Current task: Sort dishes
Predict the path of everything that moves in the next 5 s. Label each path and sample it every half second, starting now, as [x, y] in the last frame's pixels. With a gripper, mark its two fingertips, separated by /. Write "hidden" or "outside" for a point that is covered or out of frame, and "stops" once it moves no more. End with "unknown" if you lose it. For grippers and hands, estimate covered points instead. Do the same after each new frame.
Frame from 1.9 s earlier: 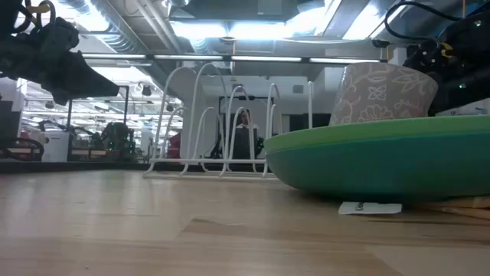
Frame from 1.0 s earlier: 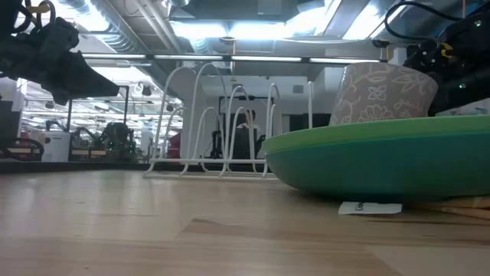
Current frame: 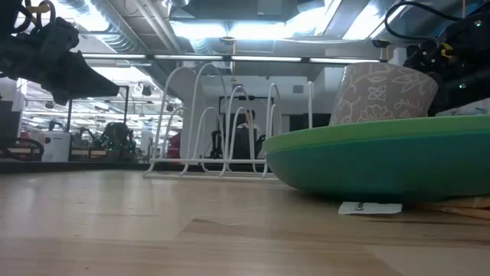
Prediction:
robot's left gripper: [119, 94]/[120, 91] [119, 94]/[120, 91] [119, 94]/[120, 91] [124, 80]/[125, 76] [132, 49]/[131, 40] [146, 32]/[145, 24] [186, 8]/outside outside outside outside [345, 16]/[350, 7]
robot's right gripper: [374, 117]/[373, 119] [374, 117]/[373, 119] [374, 117]/[373, 119] [373, 115]/[373, 119] [373, 114]/[373, 119] [374, 88]/[371, 96] [376, 55]/[372, 64] [377, 58]/[374, 67] [382, 71]/[379, 79] [385, 74]/[381, 83] [385, 74]/[381, 83]

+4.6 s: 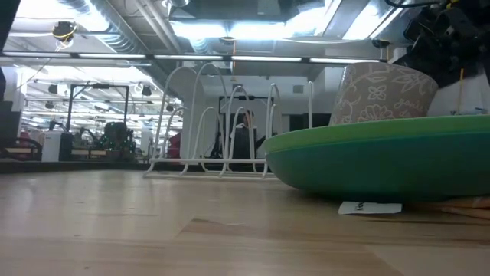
gray floral cup: [381, 109] [381, 109] [381, 109] [375, 109] [363, 111] [357, 107] [362, 86] [321, 58] [238, 52] [176, 38] [150, 50]
robot's left gripper: outside [349, 8]/outside [379, 44]/[375, 50] [360, 73]/[351, 79] [351, 84]/[339, 90] [358, 123]/[349, 130] [373, 102]/[372, 102] [335, 63]/[335, 63] [214, 73]/[213, 73] [161, 50]/[160, 49] [119, 45]/[119, 45]
robot's right gripper: [385, 74]/[381, 83] [385, 74]/[381, 83] [385, 74]/[381, 83] [390, 82]/[385, 91] [390, 82]/[385, 90] [391, 85]/[387, 93] [392, 85]/[387, 93] [393, 87]/[388, 95] stops

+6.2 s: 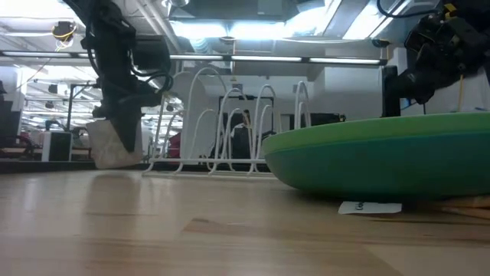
robot's left gripper: [131, 152]/[131, 152] [130, 152]/[132, 152] [130, 152]/[132, 152] [127, 152]/[133, 152] [126, 133]/[134, 133] [148, 103]/[160, 96] [240, 38]/[249, 11] [277, 86]/[291, 57] [282, 95]/[298, 65] [330, 82]/[349, 51] [320, 73]/[322, 62]

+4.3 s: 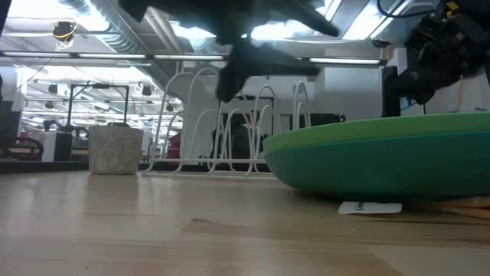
small brown plate: hidden hidden hidden hidden hidden hidden [368, 127] [364, 81] [328, 22] [306, 21] [300, 42]
robot's left gripper: [319, 69]/[337, 35] [319, 70]/[325, 54] [329, 110]/[328, 104] [335, 118]/[333, 117] [335, 120]/[332, 119] [329, 152]/[323, 156] [345, 135]/[345, 135] [377, 81]/[377, 80] outside outside outside

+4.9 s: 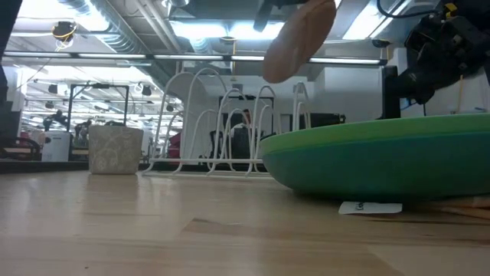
small brown plate: [300, 38] [301, 58] [301, 68] [304, 58] [295, 64] [290, 77] [284, 95] [275, 122] [276, 129] stops
robot's left gripper: outside [337, 24]/[337, 24] [337, 36]/[338, 35] [338, 16]/[338, 16] [322, 21]/[322, 21] [317, 31]/[317, 31] [301, 58]/[301, 58] [278, 85]/[283, 80] [276, 87]/[285, 77] [289, 32]/[295, 16] outside

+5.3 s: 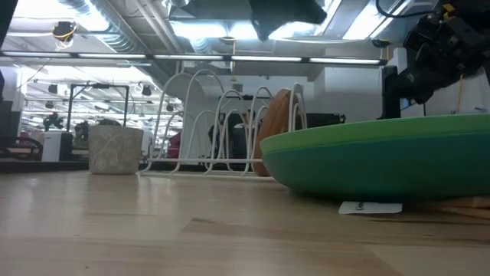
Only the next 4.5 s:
light green plate: [395, 143] [395, 143] [395, 143] [395, 143] [395, 145] [399, 154] [402, 157] stops
teal plate: [396, 169] [396, 169] [396, 169] [396, 169] [396, 170] [400, 173] [402, 174] stops
robot's left gripper: [322, 18]/outside [328, 88]/[322, 84] [328, 89]/[323, 85] [323, 117]/[313, 121] [325, 129]/[310, 139] [332, 150]/[317, 166] stops
robot's right gripper: [391, 87]/[387, 96] [395, 95]/[392, 104] [395, 95]/[392, 104] [396, 95]/[392, 104] [396, 94]/[392, 103] [399, 105]/[399, 115] [409, 139]/[411, 148] [405, 149]/[407, 157] [406, 139]/[406, 150] [408, 132]/[406, 144]

